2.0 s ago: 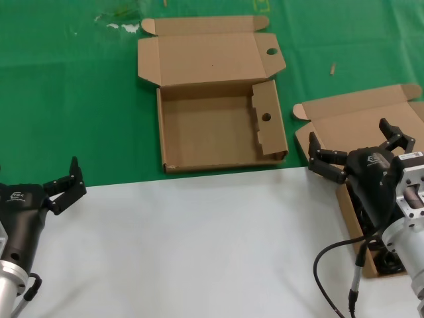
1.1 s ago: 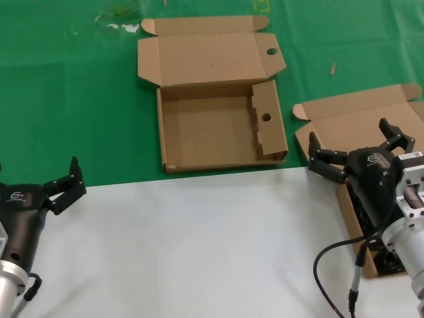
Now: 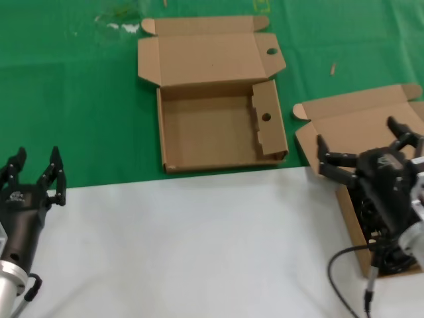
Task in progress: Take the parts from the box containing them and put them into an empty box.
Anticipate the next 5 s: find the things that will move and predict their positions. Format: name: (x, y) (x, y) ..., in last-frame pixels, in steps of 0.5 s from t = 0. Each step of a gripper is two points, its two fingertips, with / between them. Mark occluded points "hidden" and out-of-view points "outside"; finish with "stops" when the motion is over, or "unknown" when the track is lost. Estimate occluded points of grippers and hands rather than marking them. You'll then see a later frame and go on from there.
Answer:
robot's left gripper: (18, 150)/(55, 150) (32, 148)/(44, 148) (35, 148)/(40, 148) stops
robot's right gripper: (321, 139)/(389, 121) (329, 145)/(400, 107) (317, 216)/(360, 145) (344, 251)/(359, 174) (378, 262)/(369, 187) (406, 252)/(386, 183) (408, 242)/(386, 185) (401, 228)/(387, 195) (393, 219)/(387, 203) (391, 195)/(390, 190) (395, 189)/(393, 185)

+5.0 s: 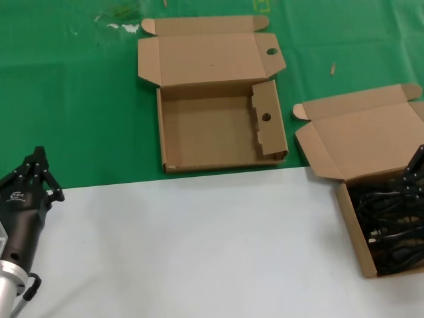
bundled black power cable: (392, 204) (392, 204) (392, 204) (391, 202) (389, 196) (373, 175) (309, 127) (233, 104) (191, 118) (192, 121) (192, 122)
robot's right gripper: (395, 189)/(393, 185) (391, 199)/(387, 188) (392, 213)/(383, 185) (386, 217)/(376, 187) (381, 206)/(375, 188) (377, 195)/(374, 184) (304, 132)/(301, 119) (210, 109)/(206, 96) (182, 131)/(178, 119) (186, 131)/(182, 116) (198, 136)/(196, 96)

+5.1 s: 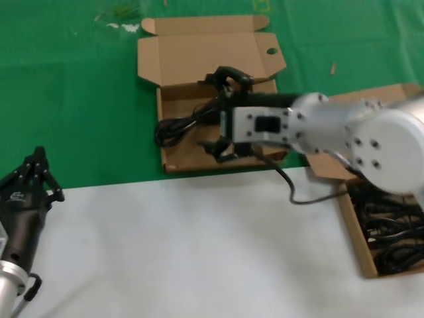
robot's left gripper: (36, 148)/(40, 148) (35, 148)/(41, 148) (25, 149)/(49, 149) (10, 153)/(62, 152) (0, 157)/(69, 156) outside/(72, 157) stops
robot's right gripper: (200, 138)/(201, 94) (206, 151)/(212, 82) (195, 154)/(211, 78) (189, 144)/(222, 72) (205, 129)/(256, 69) (244, 121)/(307, 81) (296, 131)/(364, 112) (312, 137)/(380, 124) stops

